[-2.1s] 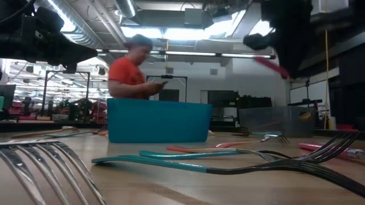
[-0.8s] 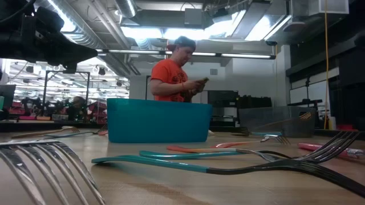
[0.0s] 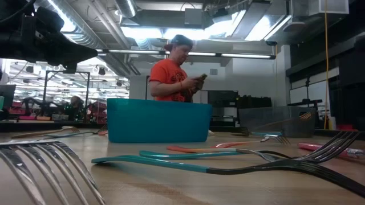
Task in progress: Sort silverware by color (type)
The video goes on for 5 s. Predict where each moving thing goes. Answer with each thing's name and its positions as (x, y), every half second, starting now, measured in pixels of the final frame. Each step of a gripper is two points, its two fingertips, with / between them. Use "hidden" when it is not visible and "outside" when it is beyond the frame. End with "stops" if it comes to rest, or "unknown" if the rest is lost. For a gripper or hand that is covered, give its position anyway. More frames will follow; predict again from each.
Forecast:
robot's left gripper: (97, 54)/(97, 54) (97, 53)/(97, 53) (97, 54)/(97, 54) (97, 54)/(97, 54) (98, 48)/(98, 48) (101, 52)/(100, 47) (101, 55)/(101, 49) (107, 37)/(108, 30) (118, 43)/(121, 38) (63, 85)/(70, 83) (47, 114)/(57, 112)
robot's right gripper: outside outside outside outside outside outside outside (359, 45)/(343, 45) (294, 54)/(287, 53) (247, 45)/(245, 46) (248, 45)/(246, 46)

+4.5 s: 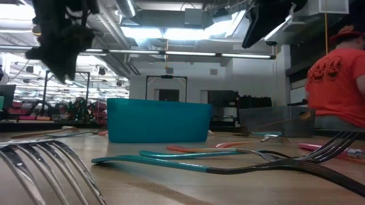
gold fork: (47, 132) (47, 132) (47, 132) (47, 132) (46, 132) (44, 132) (48, 132) (54, 132) stops
robot's left gripper: (63, 85)/(70, 83) (47, 114)/(57, 112) (35, 126)/(46, 126) (33, 135)/(44, 135) (34, 136)/(40, 136) (37, 136)/(40, 136) (53, 130)/(55, 131) (58, 126)/(60, 127) stops

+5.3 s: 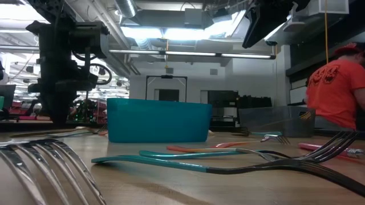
gold fork: (54, 132) (54, 132) (54, 132) (54, 132) (55, 131) (68, 123) (102, 96) (149, 69) (173, 46) (192, 51) (193, 53)
robot's left gripper: (60, 127)/(62, 127) (60, 126)/(63, 127) (59, 126)/(65, 128) (54, 135)/(58, 137) (59, 137)/(59, 137) (70, 125)/(71, 126) (109, 95)/(109, 95) (155, 68)/(155, 68) (170, 50)/(170, 51) (184, 60)/(184, 60) (186, 62)/(186, 63)
robot's right gripper: (248, 45)/(245, 46) (248, 45)/(245, 46) (248, 45)/(245, 46) (248, 45)/(245, 46) (248, 45)/(245, 46) (248, 45)/(245, 46) (246, 45)/(245, 46) (230, 15)/(231, 19) (212, 10)/(214, 17) (201, 32)/(204, 40) (196, 50)/(199, 58)

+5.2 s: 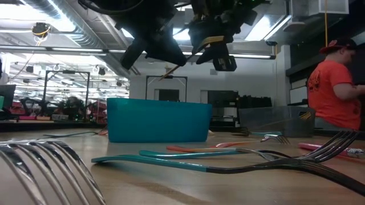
gold fork: (194, 54) (194, 53) (194, 54) (195, 56) (196, 58) (204, 63) (230, 75) (256, 86) (271, 106) (274, 122) (274, 125)
robot's left gripper: (186, 63)/(185, 63) (186, 62)/(185, 63) (186, 61)/(186, 62) (186, 61)/(186, 61) (187, 59)/(185, 62) (187, 53)/(186, 56) (185, 55)/(184, 58) stops
robot's right gripper: (194, 50)/(197, 59) (189, 44)/(192, 53) (188, 46)/(191, 54) (191, 52)/(191, 52) (188, 52)/(188, 53) (199, 67)/(199, 67) (234, 66)/(234, 66) (263, 83)/(263, 83) (268, 108)/(268, 108) (276, 119)/(276, 119) (275, 119)/(277, 120)

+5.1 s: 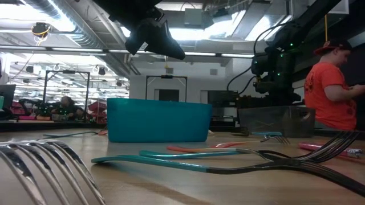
robot's left gripper: (184, 56)/(184, 58) (183, 58)/(185, 59) (159, 50)/(161, 49) (117, 74)/(119, 74) (106, 89)/(109, 89) (90, 118)/(93, 118) (92, 128)/(94, 127) (92, 127)/(94, 127) (88, 133)/(91, 133) stops

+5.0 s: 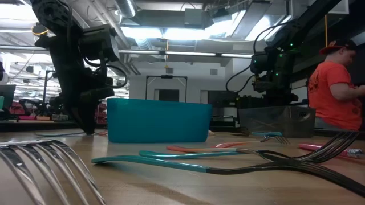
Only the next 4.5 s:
dark fork with blue-gray handle: (74, 134) (74, 134) (83, 121) (98, 100) (124, 79) (149, 74) (155, 97) (153, 113) (151, 118) hidden
robot's left gripper: (89, 135)/(90, 135) (90, 135)/(90, 135) (96, 125)/(96, 125) (109, 97)/(109, 97) (141, 58)/(141, 58) (161, 67)/(161, 67) (164, 95)/(164, 95) (162, 106)/(162, 105) (158, 110)/(159, 109) (158, 110)/(159, 109)
robot's right gripper: (271, 118)/(273, 119) (271, 118)/(274, 119) (273, 108)/(275, 109) (270, 85)/(273, 86) (267, 80)/(269, 83) (254, 70)/(256, 73) (254, 67)/(256, 70) (255, 65)/(257, 69) stops

